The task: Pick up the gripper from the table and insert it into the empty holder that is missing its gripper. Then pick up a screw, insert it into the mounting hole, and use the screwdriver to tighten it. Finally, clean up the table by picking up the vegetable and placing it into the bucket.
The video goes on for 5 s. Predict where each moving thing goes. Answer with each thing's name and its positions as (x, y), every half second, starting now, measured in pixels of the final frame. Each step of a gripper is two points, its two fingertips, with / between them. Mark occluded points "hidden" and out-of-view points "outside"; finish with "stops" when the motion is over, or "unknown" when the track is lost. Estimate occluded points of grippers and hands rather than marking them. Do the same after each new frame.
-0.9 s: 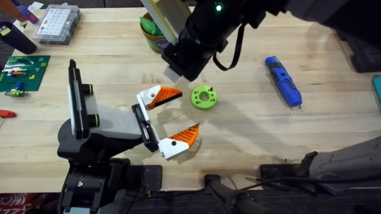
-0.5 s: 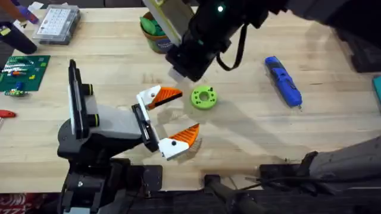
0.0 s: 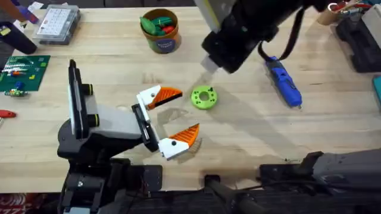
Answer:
robot's right gripper: (210, 66)/(210, 66) (221, 80)/(221, 80) (210, 90)/(231, 73) (209, 91)/(234, 76) (202, 90)/(226, 78) (206, 96)/(226, 86) (206, 92)/(220, 86) (208, 90)/(217, 86) (209, 90)/(215, 87) (212, 89)/(212, 89) (215, 90)/(215, 90)

